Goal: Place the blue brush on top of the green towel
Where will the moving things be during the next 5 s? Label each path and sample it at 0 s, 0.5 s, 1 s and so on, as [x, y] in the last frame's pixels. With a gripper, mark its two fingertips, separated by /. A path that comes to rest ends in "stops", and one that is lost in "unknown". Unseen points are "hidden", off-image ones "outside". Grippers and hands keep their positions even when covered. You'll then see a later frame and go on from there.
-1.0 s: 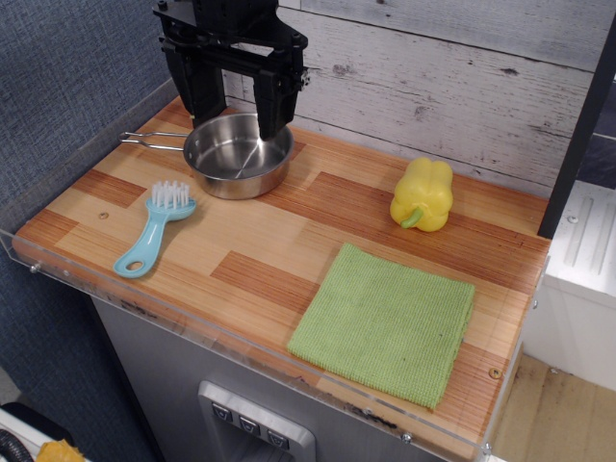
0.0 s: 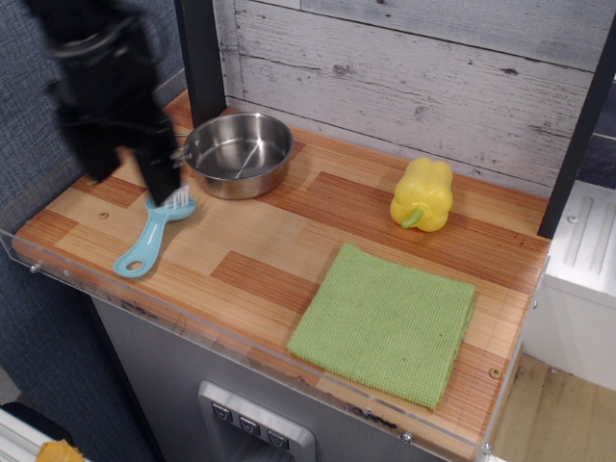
blue brush: [156, 228] [156, 228] [156, 228] [157, 229] [159, 230] [148, 218] [140, 192] [243, 219] [346, 246] [372, 277] [388, 295]
black robot gripper: [99, 179]/[164, 201] [82, 223]/[141, 244] [85, 248]/[141, 267] [108, 250]/[157, 267] [133, 256]/[171, 270] [118, 241]/[156, 255] [106, 216]/[147, 229] [205, 247]/[247, 264] [303, 278]/[347, 299] [331, 305]/[375, 330] [349, 321]/[393, 347]

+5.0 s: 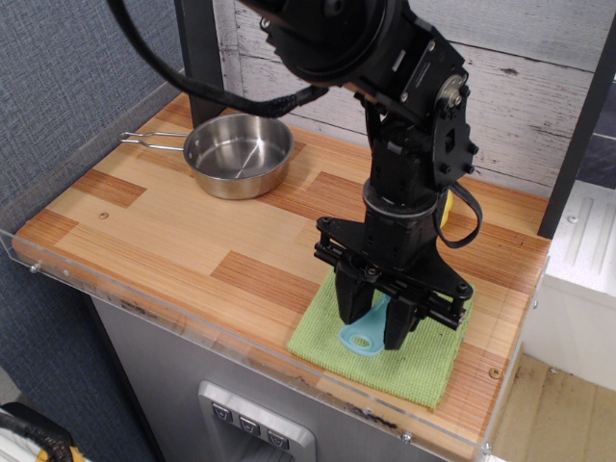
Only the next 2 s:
blue brush: [388, 295] [387, 320] stops
black robot gripper: [349, 321]/[393, 347] [332, 308]/[392, 338] [274, 235]/[351, 271] [208, 164]/[279, 190] [192, 175]/[260, 197]

